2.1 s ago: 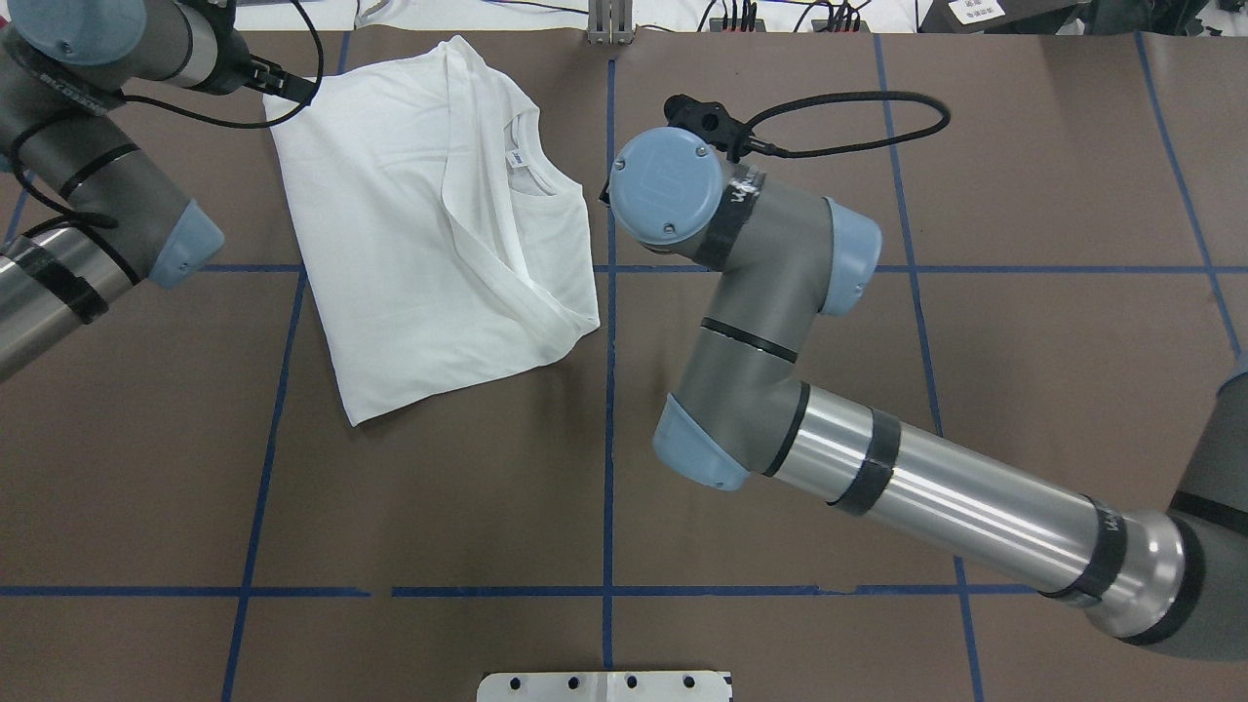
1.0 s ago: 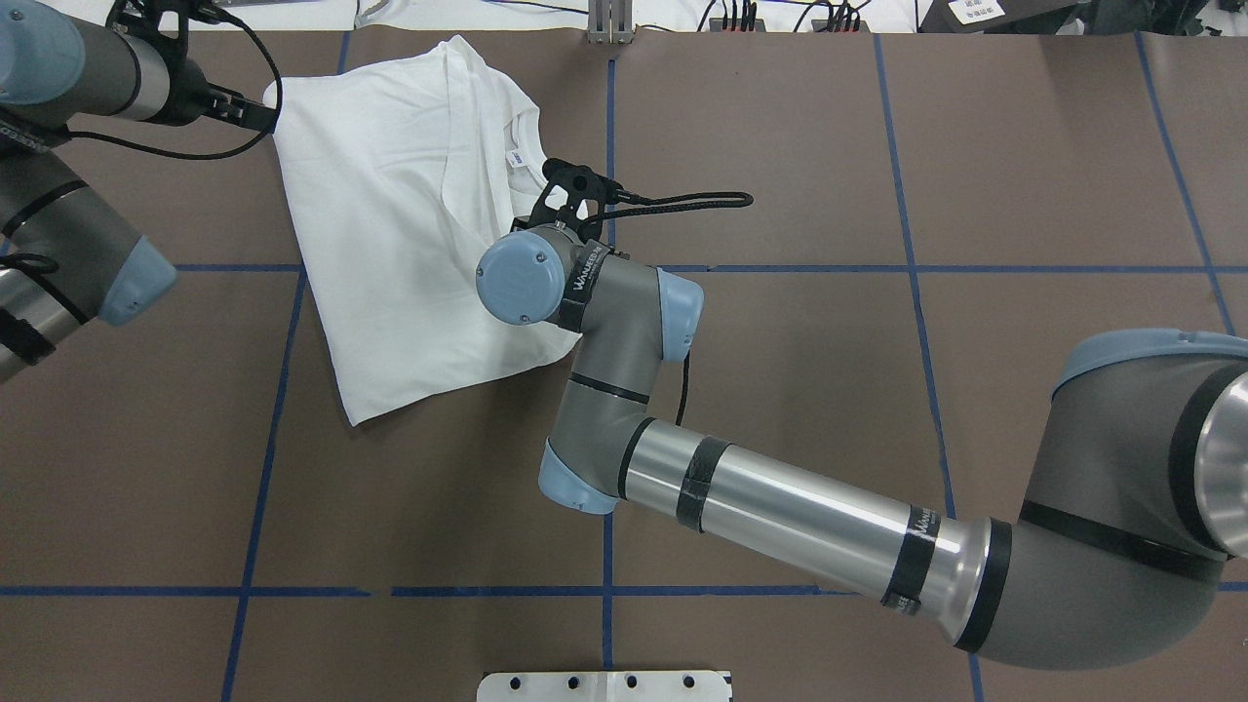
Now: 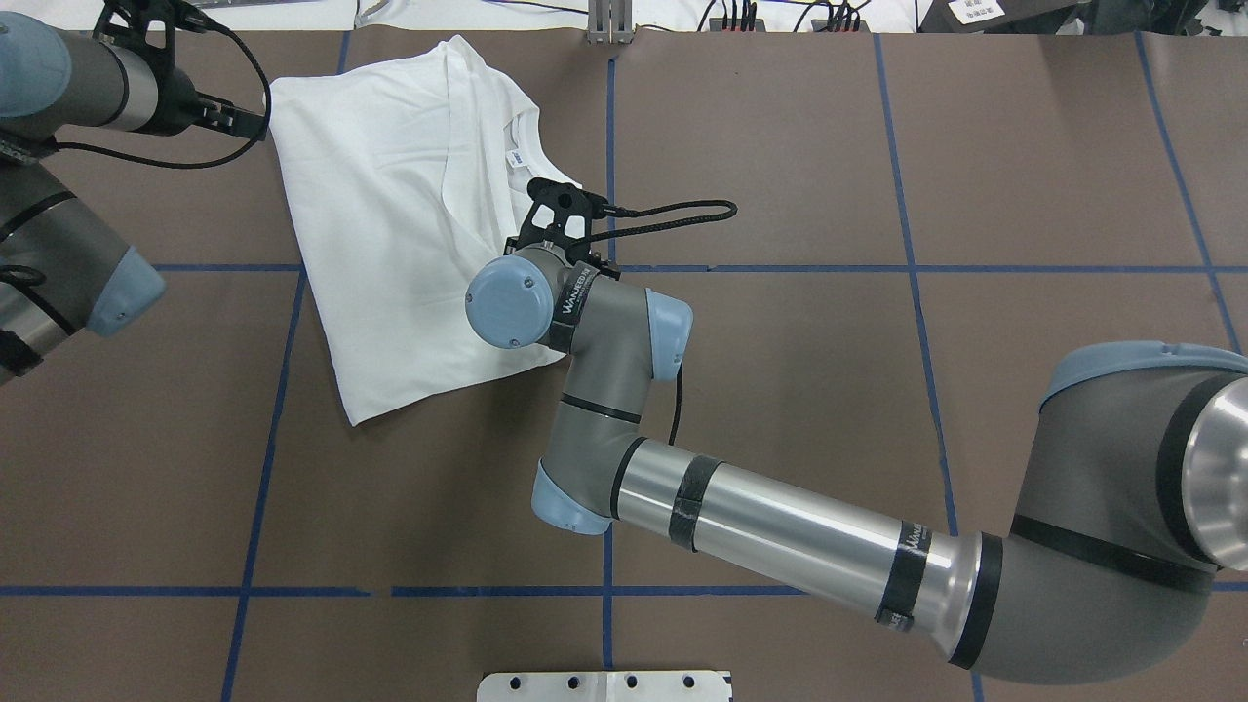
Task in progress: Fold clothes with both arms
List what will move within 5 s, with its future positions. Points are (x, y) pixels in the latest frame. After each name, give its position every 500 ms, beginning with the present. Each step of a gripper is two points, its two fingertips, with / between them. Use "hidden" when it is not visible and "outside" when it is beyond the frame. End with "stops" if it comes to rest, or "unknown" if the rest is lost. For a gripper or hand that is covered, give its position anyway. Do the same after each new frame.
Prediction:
white t-shirt: (427, 230) (427, 230) (427, 230) (466, 245) (554, 294) (584, 319) stops
robot's right gripper: (557, 248)/(594, 259) (569, 252)/(586, 257) (567, 246)/(569, 247) (610, 256)/(612, 256) (696, 344)/(698, 344) (719, 394)/(725, 395) (664, 343)/(725, 354) (587, 305)/(643, 313) (586, 312)/(622, 315) (613, 329)/(614, 329) (666, 332)/(666, 332)

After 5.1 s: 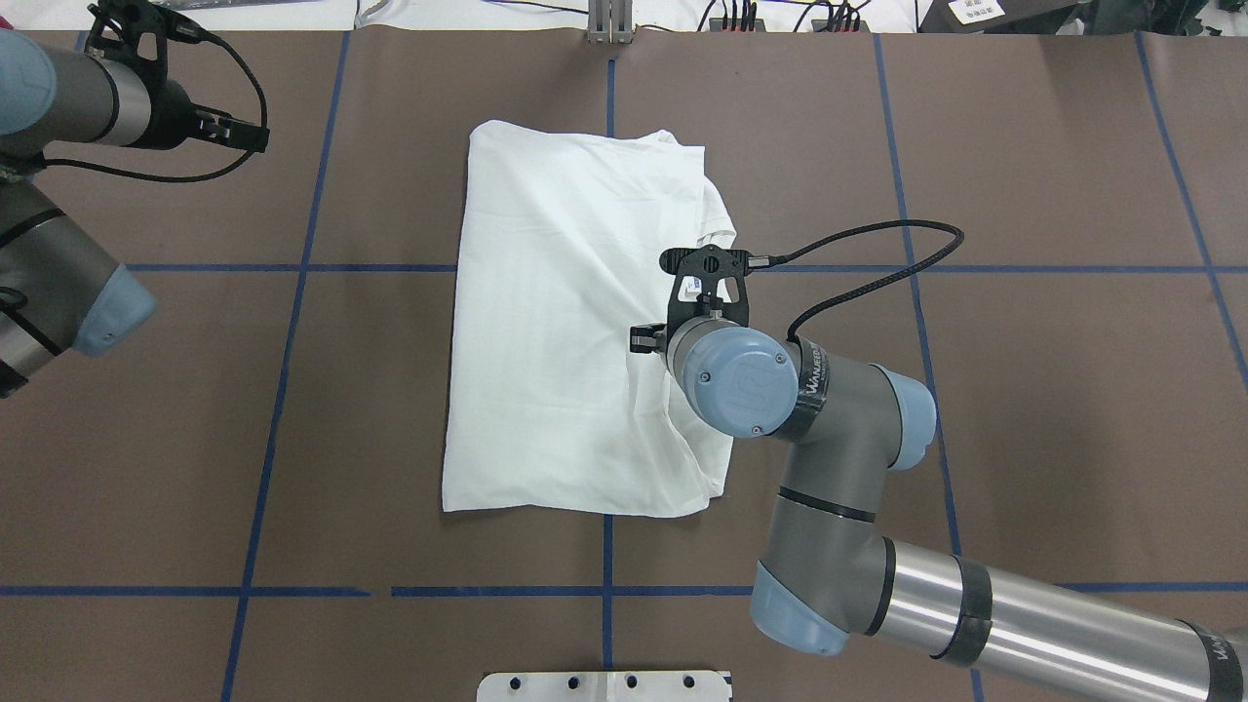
robot's left gripper: (196, 114)/(265, 138) (200, 115)/(268, 138) (250, 146)/(314, 167) (381, 290)/(445, 294) (435, 395)/(498, 394) (450, 450)/(504, 451) (440, 463)/(495, 464) (444, 479)/(492, 481) (452, 491)/(494, 493) (479, 488)/(481, 488) (482, 486)/(484, 486)
robot's right gripper: (674, 330)/(674, 330) (681, 309)/(703, 310) (682, 302)/(754, 308) (738, 332)/(812, 340) (761, 344)/(832, 352) (760, 344)/(831, 352) (756, 344)/(828, 352) (756, 345)/(827, 353) (756, 346)/(827, 354) (753, 350)/(823, 366) (695, 382)/(761, 419)

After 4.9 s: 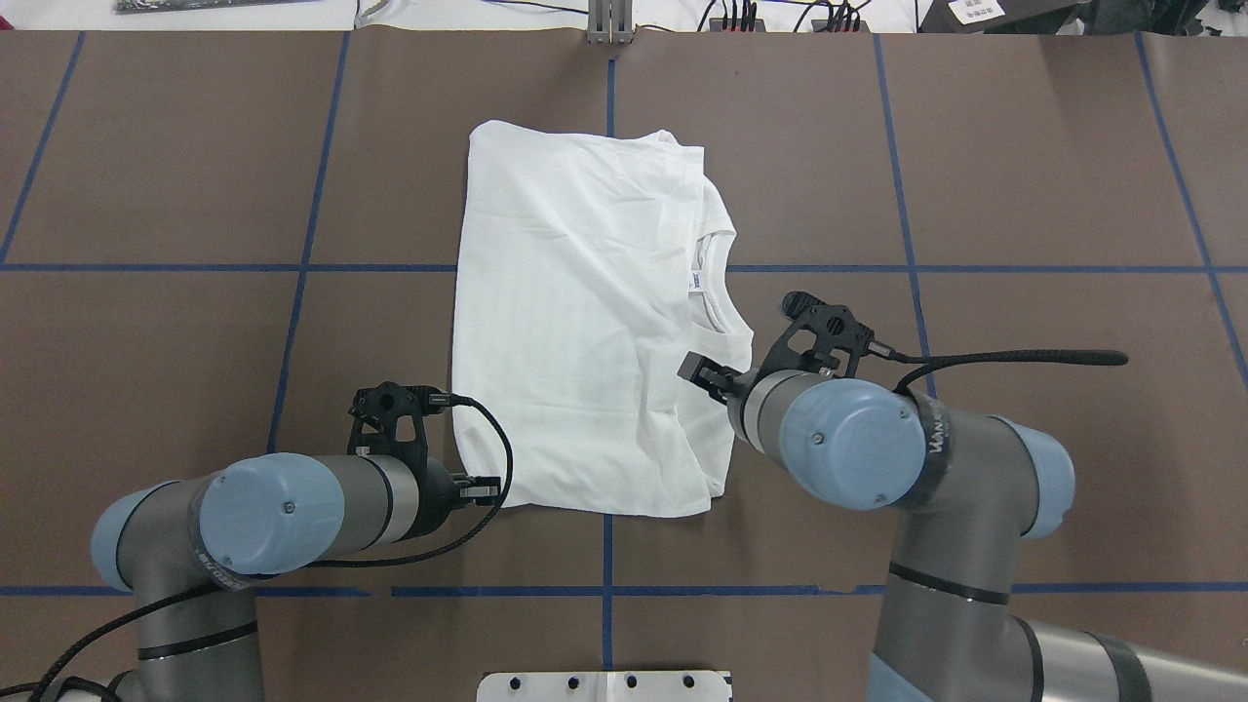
white t-shirt: (591, 326) (591, 326) (591, 326) (591, 326) (591, 326) (591, 326) (591, 326) (592, 339) (596, 391) (593, 377) (584, 350)
robot's left gripper: (482, 486)/(484, 486) (484, 486)/(485, 486) (484, 486)/(486, 486) (484, 486)/(486, 486) (484, 486)/(486, 486) (484, 486)/(486, 486) (484, 486)/(486, 486) (485, 487)/(487, 487) (447, 516)/(449, 516) (451, 461)/(454, 461) (434, 301)/(436, 301)
robot's right gripper: (702, 376)/(768, 411) (672, 426)/(735, 464) (671, 447)/(734, 483) (671, 456)/(731, 490) (674, 462)/(732, 494) (677, 463)/(721, 488) (694, 467)/(701, 470) (698, 456)/(704, 460) (736, 491)/(744, 495) (722, 427)/(730, 432) (682, 316)/(690, 321)

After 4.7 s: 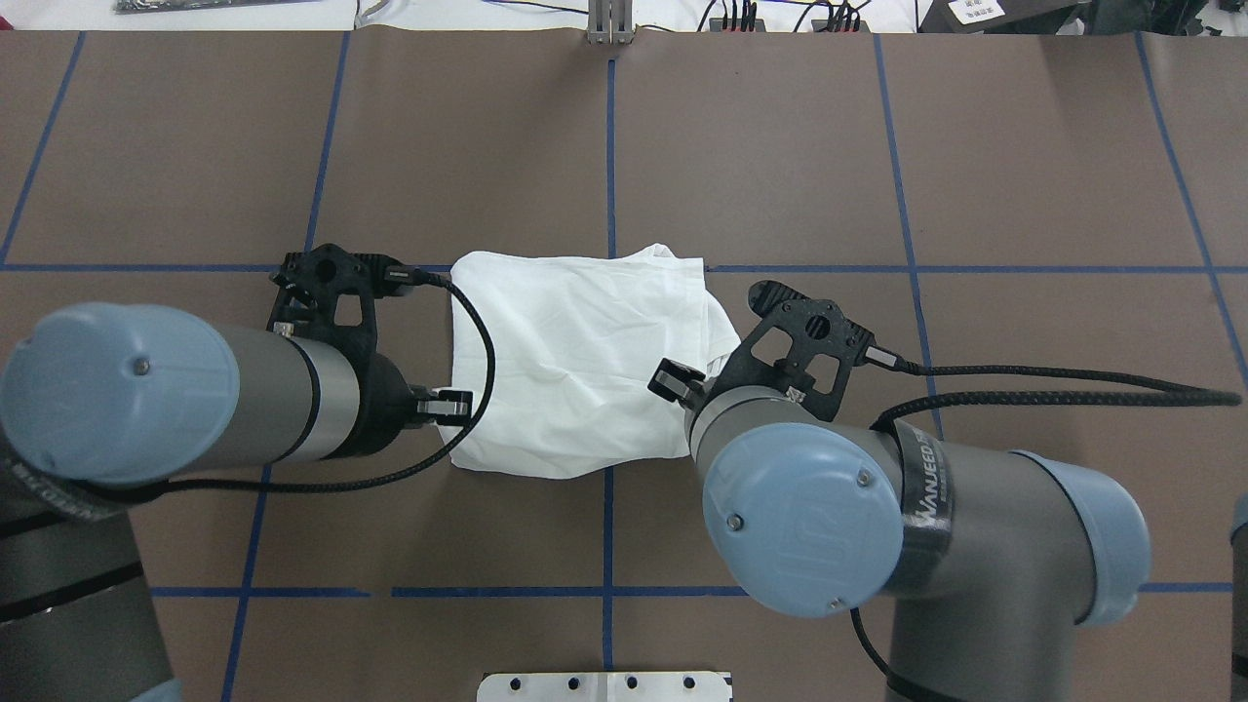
white t-shirt: (591, 365) (581, 342) (577, 327) (575, 316) (575, 305) stops
robot's left gripper: (444, 403)/(446, 404) (439, 266)/(442, 266) (464, 214)/(466, 214) (460, 217)/(462, 218) (410, 187)/(453, 199) (369, 170)/(435, 191) (354, 175)/(421, 196) (331, 187)/(400, 209) (135, 205)/(210, 246) outside outside
robot's right gripper: (709, 387)/(717, 392) (677, 291)/(684, 295) (652, 260)/(659, 264) (648, 250)/(674, 263) (604, 245)/(671, 276) (599, 271)/(664, 296) (667, 218)/(731, 234) (712, 162)/(781, 169) (894, 140)/(982, 131) (1182, 185)/outside outside

